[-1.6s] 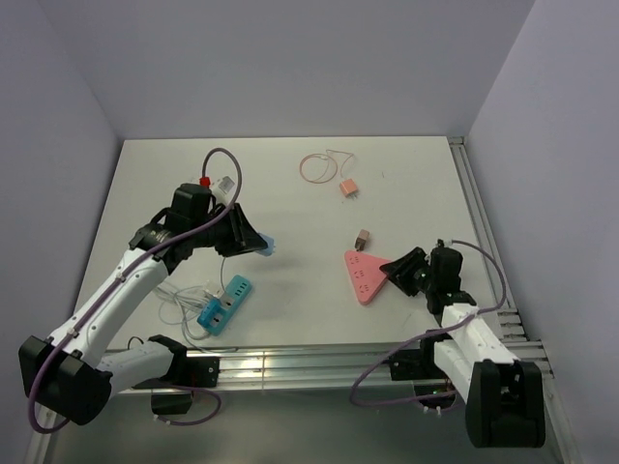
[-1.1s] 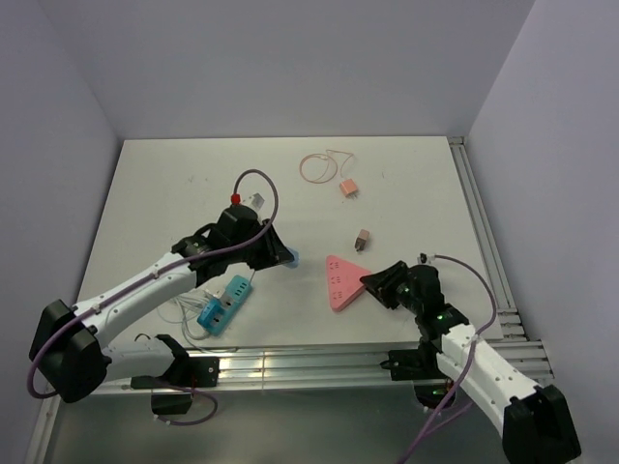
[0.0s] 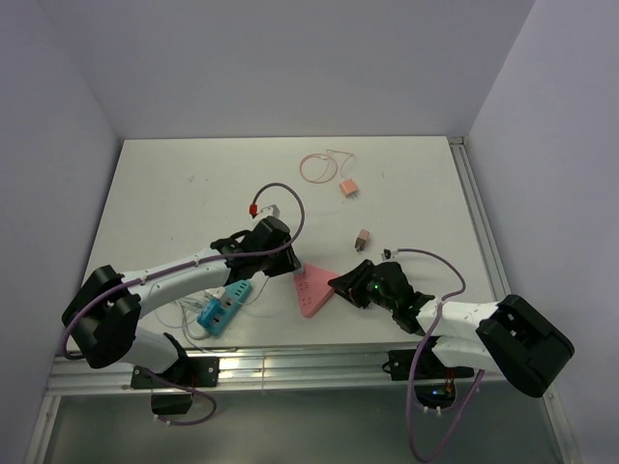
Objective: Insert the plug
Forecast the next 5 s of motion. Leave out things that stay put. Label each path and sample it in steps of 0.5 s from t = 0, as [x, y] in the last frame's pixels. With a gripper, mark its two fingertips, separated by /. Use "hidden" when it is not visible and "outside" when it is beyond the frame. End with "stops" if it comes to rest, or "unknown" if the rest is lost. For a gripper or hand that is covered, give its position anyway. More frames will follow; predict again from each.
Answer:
pink triangular power strip: [313, 287] [313, 287] [312, 287] [311, 286] [308, 282] [304, 278] stops
light blue plug: [297, 268] [298, 270] [298, 272] [298, 269] [298, 263] [297, 259] [292, 260] [287, 261] stops
robot's left gripper: [290, 267]/[299, 265] [291, 269]/[300, 266] [293, 270]/[301, 267] [292, 270]/[300, 267] [293, 264]/[302, 262] [292, 261]/[301, 260] [285, 263]/[309, 261] [254, 259]/[288, 255] [227, 216]/[263, 208] [227, 242]/[258, 242] [223, 248]/[252, 252]
robot's right gripper: [330, 283]/[335, 289] [329, 283]/[334, 289] [329, 283]/[334, 290] [328, 283]/[333, 290] [324, 279]/[330, 285] [318, 277]/[324, 282] [314, 277]/[321, 280] [315, 276]/[319, 277] [312, 249]/[340, 256] [350, 173]/[379, 179] [338, 182]/[362, 175]

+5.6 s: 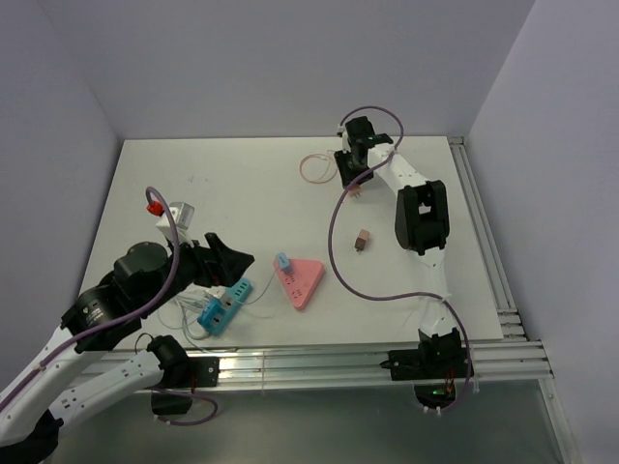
orange plug with pink cable: [352, 188] [335, 194] [321, 229] [309, 256] [305, 258] [302, 260] [291, 259] [278, 257] [283, 263] [288, 269] [289, 272]
robot's left gripper: [224, 252]/[252, 255] [245, 253]/[270, 253] [264, 236]/[285, 234] [280, 254]/[297, 252] [290, 265]/[306, 262] [301, 266]/[306, 265] [283, 254]/[289, 252] [271, 254]/[277, 252] [285, 268]/[292, 266] stops
robot's right gripper: [345, 187]/[357, 184] [327, 192]/[340, 187] [311, 255]/[320, 243] [303, 266]/[310, 252] [299, 271]/[306, 257] [297, 272]/[304, 258] [304, 275]/[325, 249] [322, 254]/[344, 253] [308, 261]/[329, 265] [308, 267]/[320, 270] [314, 271]/[320, 274]

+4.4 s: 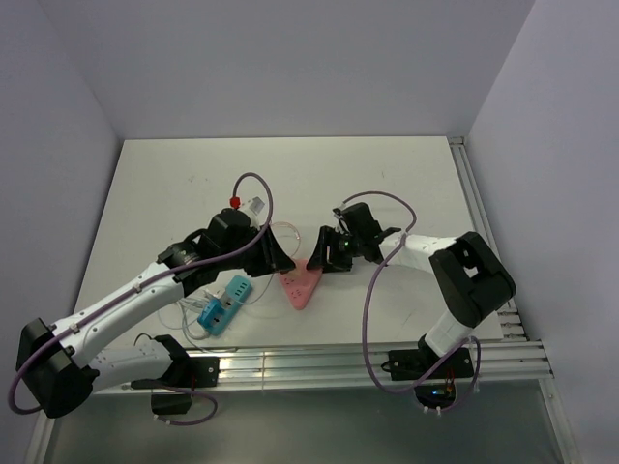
orange plug with pink cable: [287, 269] [289, 271] [290, 275] [287, 283] [282, 281] [283, 278] stops
robot's left gripper: [286, 267]/[293, 265] [288, 270]/[296, 268] [288, 274]/[296, 272] [282, 278]/[291, 277] stops
robot's right gripper: [307, 266]/[321, 270] [310, 268]/[317, 271] [317, 281]/[323, 286] [315, 277]/[322, 283] stops

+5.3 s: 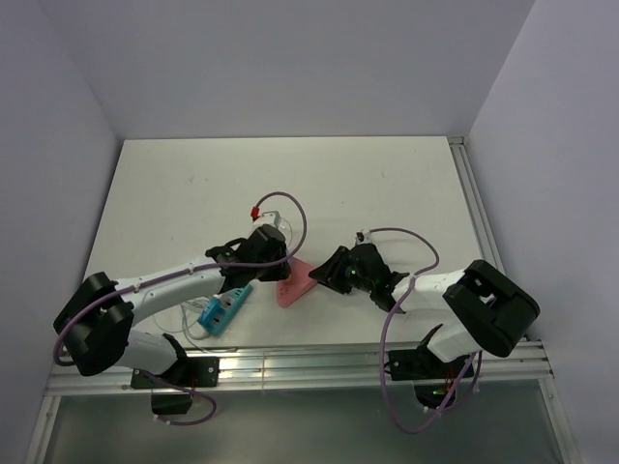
small brown plug: [362, 240] [362, 240] [362, 240] [362, 240] [362, 240] hidden hidden hidden [324, 237] [308, 281] [297, 296]
robot's left gripper: [280, 273]/[289, 272] [285, 267]/[293, 266] [277, 271]/[295, 270] [261, 279]/[291, 279] [259, 246]/[279, 256] [252, 250]/[273, 259] [254, 255]/[276, 263] [258, 256]/[280, 262] [260, 255]/[272, 267] [282, 275]/[289, 290] [289, 286]/[293, 301]
robot's right gripper: [311, 275]/[318, 280] [314, 269]/[321, 274] [309, 268]/[316, 273] [308, 270]/[315, 275] [299, 256]/[322, 266] [346, 224]/[375, 233] [353, 249]/[378, 254] [362, 244]/[370, 245] [311, 254]/[315, 250] [308, 314]/[304, 308] [302, 308]/[299, 302]

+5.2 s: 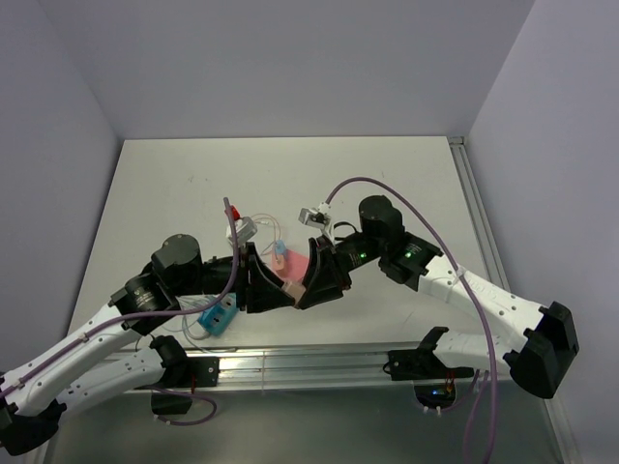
small brown plug: [294, 291] [287, 274] [258, 254] [258, 256] [260, 258] [261, 260] [269, 270] [271, 278] stops
robot's left gripper: [292, 290]/[295, 299] [282, 272]/[287, 276] [254, 256]/[261, 256] [255, 259]/[263, 259] [255, 260]/[263, 260] [257, 263]/[265, 263] [263, 273]/[271, 273] [268, 283]/[276, 282] stops
robot's right gripper: [299, 305]/[296, 299] [295, 304]/[291, 284] [314, 253]/[330, 254] [312, 260]/[331, 268] [299, 263]/[315, 271] [300, 268]/[310, 273] [295, 264]/[302, 267] [301, 271]/[308, 276] stops

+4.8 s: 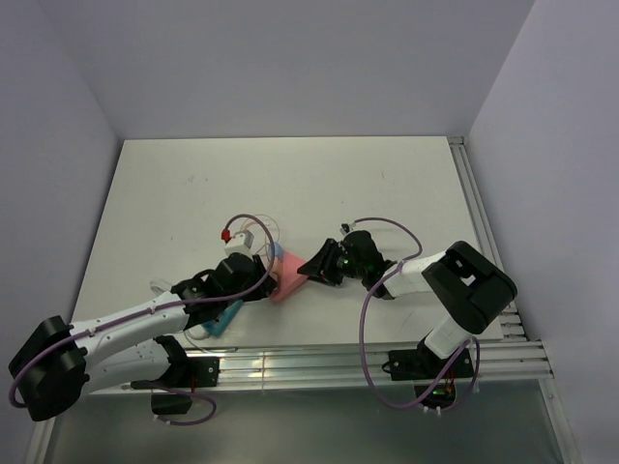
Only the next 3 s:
pink triangular power strip: [288, 275] [289, 270] [291, 264] [292, 261] [285, 270] [284, 243] [288, 219]
light blue plug: [276, 251] [276, 246] [279, 240] [280, 236] [272, 247] [273, 220] [278, 196]
orange plug with pink cable: [275, 266] [275, 260] [278, 253] [280, 249] [270, 262] [271, 235] [277, 209]
small brown plug: [270, 281] [274, 276] [276, 271] [278, 267] [270, 275] [271, 248] [277, 224]
robot's left gripper: [267, 283]/[275, 282] [271, 280]/[278, 278] [275, 274]/[283, 273] [276, 270]/[285, 269] [261, 285]/[290, 282] [250, 265]/[275, 262] [246, 266]/[265, 268]
robot's right gripper: [300, 271]/[306, 276] [300, 266]/[307, 270] [301, 261]/[308, 266] [302, 257]/[310, 262] [295, 267]/[303, 272] [295, 238]/[303, 243] [296, 209]/[315, 224]

